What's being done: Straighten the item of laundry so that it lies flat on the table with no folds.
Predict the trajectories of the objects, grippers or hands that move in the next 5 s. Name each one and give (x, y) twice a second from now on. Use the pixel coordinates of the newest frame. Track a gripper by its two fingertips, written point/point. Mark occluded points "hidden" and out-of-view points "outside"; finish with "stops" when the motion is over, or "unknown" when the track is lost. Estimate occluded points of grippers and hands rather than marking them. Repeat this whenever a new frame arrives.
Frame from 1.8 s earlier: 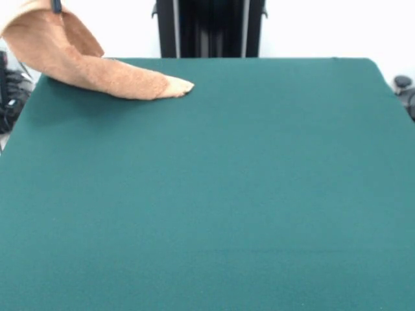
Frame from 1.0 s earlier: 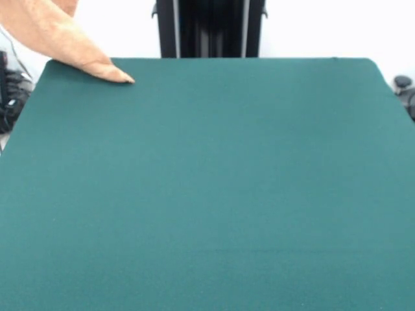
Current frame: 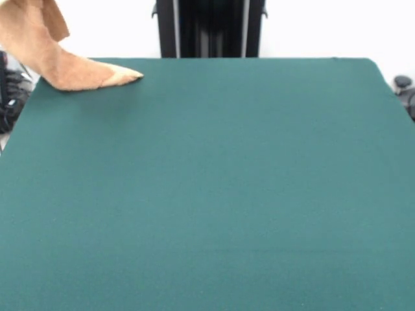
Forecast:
orange towel: (51, 49) (52, 64) (49, 64) (49, 66) (54, 69) (58, 72) (57, 77) (56, 80) (57, 82) (61, 84) (67, 90)
gripper: outside (46, 5)/(46, 5) (39, 6)/(39, 6) (40, 6)/(40, 6) (60, 22)/(60, 22) (92, 34)/(92, 34) (86, 37)/(86, 37) (71, 47)/(71, 47) (75, 51)/(75, 51) (88, 51)/(87, 51) (100, 66)/(100, 66)

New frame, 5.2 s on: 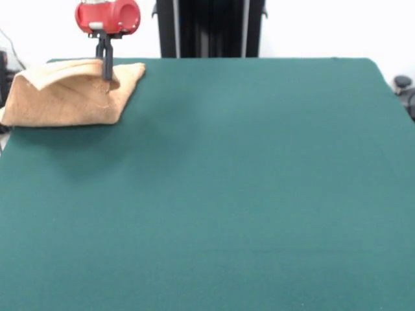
orange towel: (71, 94) (77, 109) (86, 119) (89, 136) (97, 162) stops
gripper: (101, 77)/(101, 77) (113, 87)/(113, 87) (124, 93)/(124, 93) (122, 93)/(118, 94) (128, 91)/(116, 96) (134, 89)/(121, 95) (159, 97)/(141, 104) (153, 108)/(136, 114) (126, 118)/(110, 123) (125, 123)/(105, 126) (134, 125)/(111, 129)

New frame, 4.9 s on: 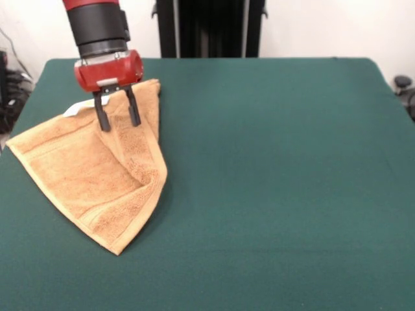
gripper: (132, 125)/(110, 128) (144, 126)/(121, 131) (149, 125)/(127, 130) (150, 123)/(128, 128) (141, 124)/(140, 125) (140, 124)/(140, 124) (142, 123)/(142, 123) (148, 118)/(148, 118) (154, 116)/(154, 116) (157, 122)/(139, 127) (131, 127)/(113, 133)

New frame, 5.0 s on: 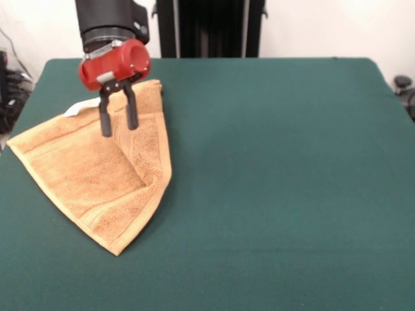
gripper: (130, 127)/(112, 133) (118, 124)/(94, 128) (130, 119)/(106, 123) (149, 112)/(128, 117) (171, 106)/(151, 112) (180, 99)/(160, 104) (151, 109)/(130, 113) (118, 90)/(91, 95) (121, 90)/(92, 96) (145, 93)/(120, 105) (153, 100)/(128, 112)

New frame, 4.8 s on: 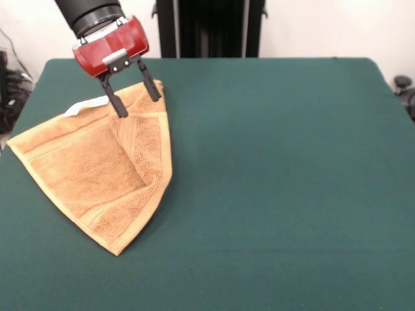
gripper: (152, 99)/(128, 111) (155, 101)/(131, 114) (160, 102)/(137, 115) (175, 101)/(155, 113) (168, 105)/(148, 116) (141, 109)/(120, 122) (130, 109)/(105, 122) (150, 120)/(127, 133) (157, 128)/(137, 141) (154, 128)/(134, 140) (151, 122)/(131, 132)

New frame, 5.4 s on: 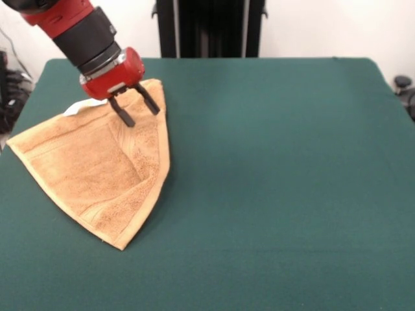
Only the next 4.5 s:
gripper: (152, 114)/(134, 123) (158, 110)/(139, 120) (157, 112)/(139, 121) (156, 116)/(139, 124) (156, 116)/(139, 124) (156, 117)/(139, 124) (159, 117)/(141, 124) (160, 116)/(143, 123) (163, 117)/(147, 124) (164, 119)/(150, 125)

